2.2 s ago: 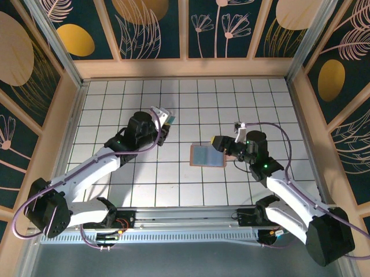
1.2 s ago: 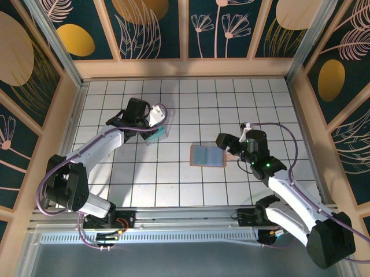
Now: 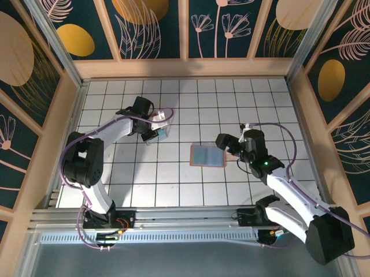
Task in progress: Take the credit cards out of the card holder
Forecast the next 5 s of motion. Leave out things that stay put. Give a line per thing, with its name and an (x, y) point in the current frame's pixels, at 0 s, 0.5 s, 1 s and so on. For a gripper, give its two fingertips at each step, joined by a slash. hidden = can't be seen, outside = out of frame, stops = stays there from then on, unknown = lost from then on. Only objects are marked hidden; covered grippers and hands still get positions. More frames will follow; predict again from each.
robot's left gripper: (154, 133)/(154, 133) (154, 126)/(156, 129) (151, 116)/(158, 125) (145, 115)/(161, 126) (141, 115)/(160, 122) (141, 117)/(159, 120) (140, 118)/(159, 119) (140, 119)/(159, 120) (139, 119)/(158, 119) (136, 120)/(155, 121) (134, 116)/(153, 116)
robot's right gripper: (218, 138)/(231, 143) (218, 138)/(231, 143) (215, 142)/(227, 146) (206, 148)/(217, 149) (204, 150)/(214, 151) (204, 154)/(213, 155) (197, 153)/(206, 153) (194, 155)/(204, 154) (194, 157)/(203, 156) (196, 156)/(197, 156) (192, 158)/(196, 157)

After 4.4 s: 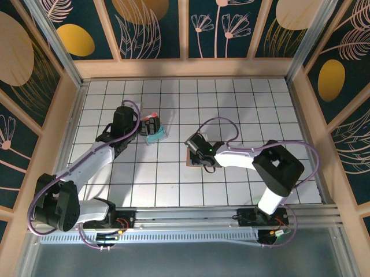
robot's left gripper: (137, 120)/(156, 120) (134, 117)/(153, 117) (133, 116)/(152, 116) (141, 120)/(161, 122) (159, 132)/(179, 140) (175, 143)/(192, 154) (161, 136)/(181, 137) (153, 137)/(174, 135) (153, 137)/(173, 135) (151, 138)/(171, 135) (162, 139)/(183, 143)
robot's right gripper: (196, 156)/(199, 156) (192, 158)/(193, 157) (197, 158)/(203, 158) (205, 157)/(211, 157) (217, 158)/(223, 159) (224, 156)/(230, 158) (209, 159)/(215, 160) (195, 161)/(207, 160) (192, 161)/(204, 160) (192, 160)/(199, 160) (201, 161)/(205, 161)

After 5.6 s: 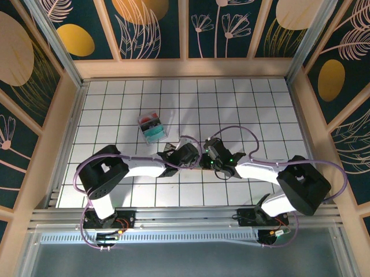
pink card holder: (206, 159) (206, 158) (207, 158) (207, 158) (207, 158) (204, 159) (198, 162) stops
teal credit card: hidden (198, 158) (198, 158) hidden hidden hidden hidden (188, 166) stops
robot's left gripper: (173, 147)/(191, 155) (173, 147)/(191, 154) (173, 147)/(191, 154) (188, 142)/(205, 152) (194, 142)/(211, 152) (185, 146)/(203, 153) (175, 154)/(195, 158) (179, 142)/(200, 144) (161, 152)/(181, 154) (160, 153)/(180, 155) (157, 161)/(177, 162)
robot's right gripper: (201, 160)/(205, 160) (206, 158)/(212, 159) (214, 158)/(220, 159) (223, 155)/(229, 157) (231, 151)/(240, 155) (231, 151)/(241, 155) (226, 151)/(236, 155) (224, 151)/(232, 154) (207, 154)/(214, 155) (195, 156)/(201, 157) (189, 161)/(193, 162)

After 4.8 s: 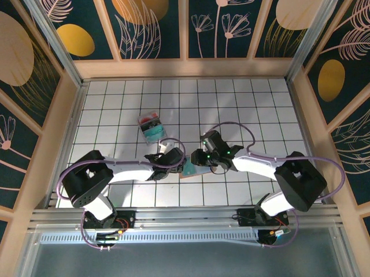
teal credit card: (188, 166) (188, 166) (188, 166) (188, 166) (188, 165) (190, 164) (191, 163) (196, 158) (201, 151) (204, 145) (201, 139)
robot's left gripper: (158, 159)/(178, 160) (157, 161)/(177, 162) (158, 161)/(177, 162) (158, 161)/(178, 162) (158, 160)/(178, 162) (158, 160)/(178, 162) (160, 159)/(179, 161) (160, 159)/(179, 160) (161, 154)/(181, 155) (176, 141)/(191, 141) (192, 138)/(199, 140)
robot's right gripper: (193, 159)/(197, 160) (189, 164)/(194, 164) (189, 165)/(194, 165) (190, 166)/(192, 166) (191, 164)/(191, 164) (195, 163)/(195, 163) (193, 161)/(194, 162) (200, 160)/(200, 160) (208, 152)/(208, 152) (209, 145)/(209, 145) (207, 141)/(207, 141)

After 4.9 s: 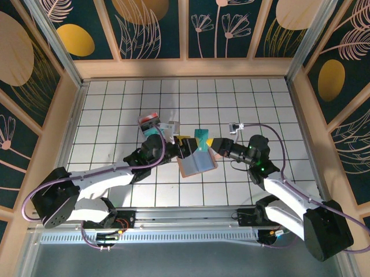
teal credit card: (201, 140) (202, 137) (191, 127) (164, 122) (156, 132) (155, 135) (155, 135) (155, 133) stops
robot's left gripper: (190, 138)/(198, 139) (199, 137)/(200, 137) (189, 127)/(189, 127) (164, 117)/(164, 118) (154, 121)/(154, 122) (152, 130)/(152, 130) (152, 131)/(152, 131) (153, 129)/(153, 129) (154, 130)/(154, 130) (155, 128)/(155, 130) (153, 124)/(155, 128)
robot's right gripper: (207, 141)/(207, 141) (207, 140)/(207, 140) (208, 140)/(211, 142) (215, 139)/(223, 142) (223, 141)/(231, 145) stops

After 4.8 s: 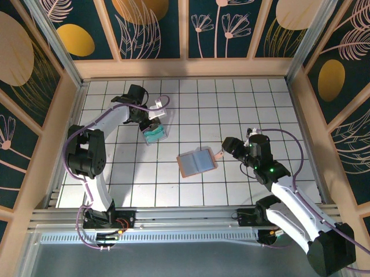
robot's left gripper: (155, 124)/(156, 127) (150, 119)/(152, 122) (120, 106)/(141, 112) (97, 126)/(119, 122) (88, 129)/(109, 123) (86, 128)/(107, 121) (82, 126)/(103, 119) (94, 129)/(115, 125) (100, 126)/(121, 124) stops
robot's right gripper: (224, 141)/(233, 146) (225, 141)/(234, 146) (235, 134)/(252, 143) (259, 129)/(278, 140) (268, 126)/(286, 137) (264, 125)/(284, 134) (262, 126)/(281, 134) (262, 128)/(282, 135) (262, 132)/(281, 140) (255, 131)/(275, 135) (250, 122)/(270, 124)

